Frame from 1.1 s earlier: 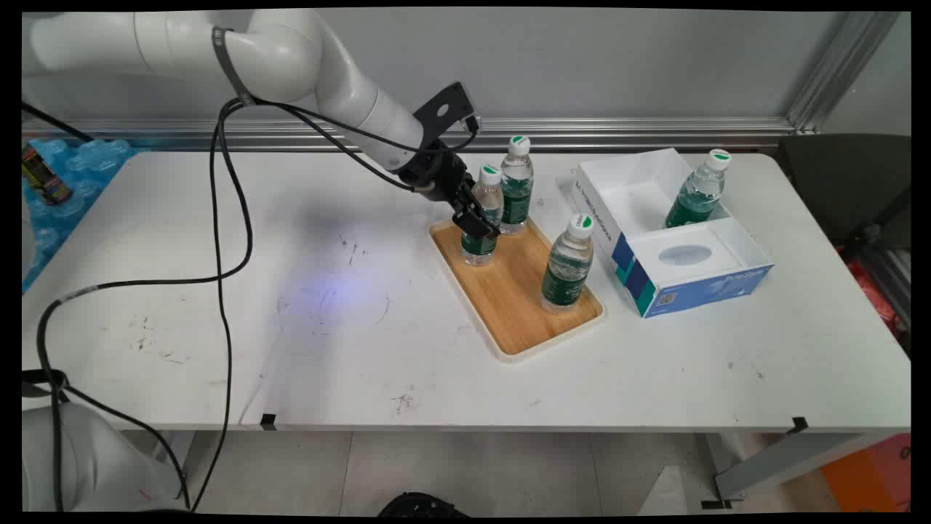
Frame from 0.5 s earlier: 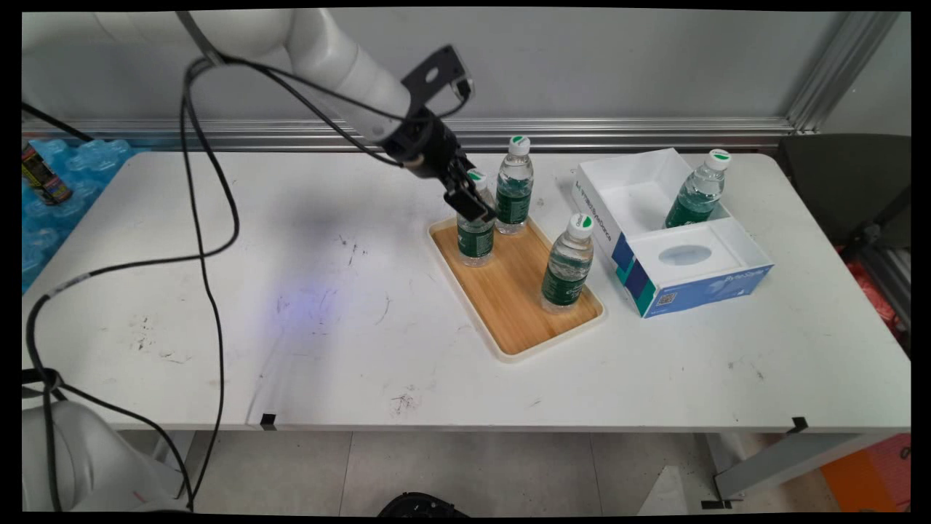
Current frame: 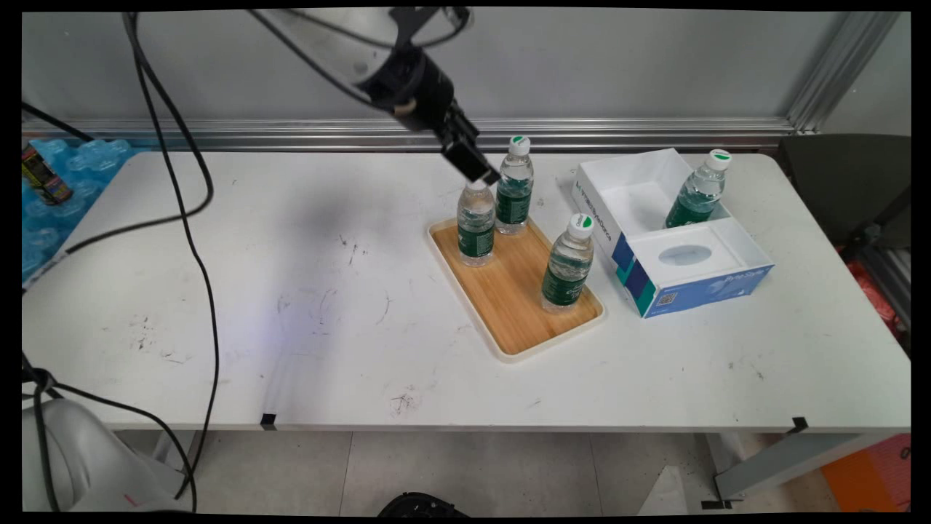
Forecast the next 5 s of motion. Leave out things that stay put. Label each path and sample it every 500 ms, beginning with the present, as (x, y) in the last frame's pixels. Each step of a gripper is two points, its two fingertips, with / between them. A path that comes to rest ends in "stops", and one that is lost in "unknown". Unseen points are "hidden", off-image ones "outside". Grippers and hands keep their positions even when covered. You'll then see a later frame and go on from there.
water bottle with green label: (697, 198) (697, 198) (697, 198) (697, 198) (697, 198) (697, 198) (701, 195) (701, 188) (707, 160) (717, 115) (671, 92)
black robot gripper: (484, 186)/(498, 176) (553, 137)/(562, 127) (624, 137)/(633, 127) (665, 173)/(674, 162) (691, 200)/(697, 186) (705, 216)/(709, 199) (716, 217)/(714, 198) (717, 209)/(714, 191) (723, 182)/(720, 165) (733, 138)/(730, 122) (685, 121)/(684, 104)

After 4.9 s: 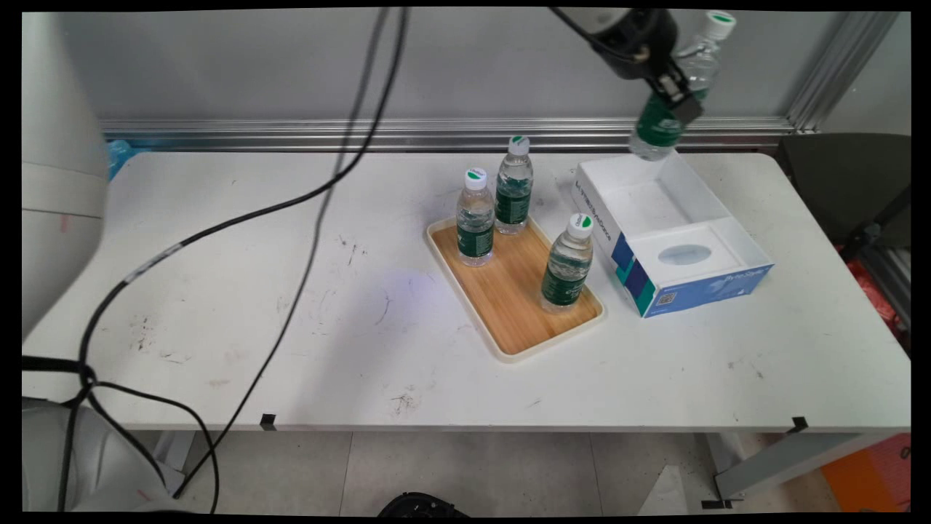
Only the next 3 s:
water bottle with green label: (679, 90) (615, 100) (535, 126) (495, 166) (497, 208) (513, 244) (521, 263)
black robot gripper: (694, 119)/(692, 102) (627, 133)/(628, 114) (544, 162)/(548, 143) (498, 197)/(506, 177) (497, 238)/(506, 217) (512, 273)/(521, 252) (518, 291)/(528, 271)

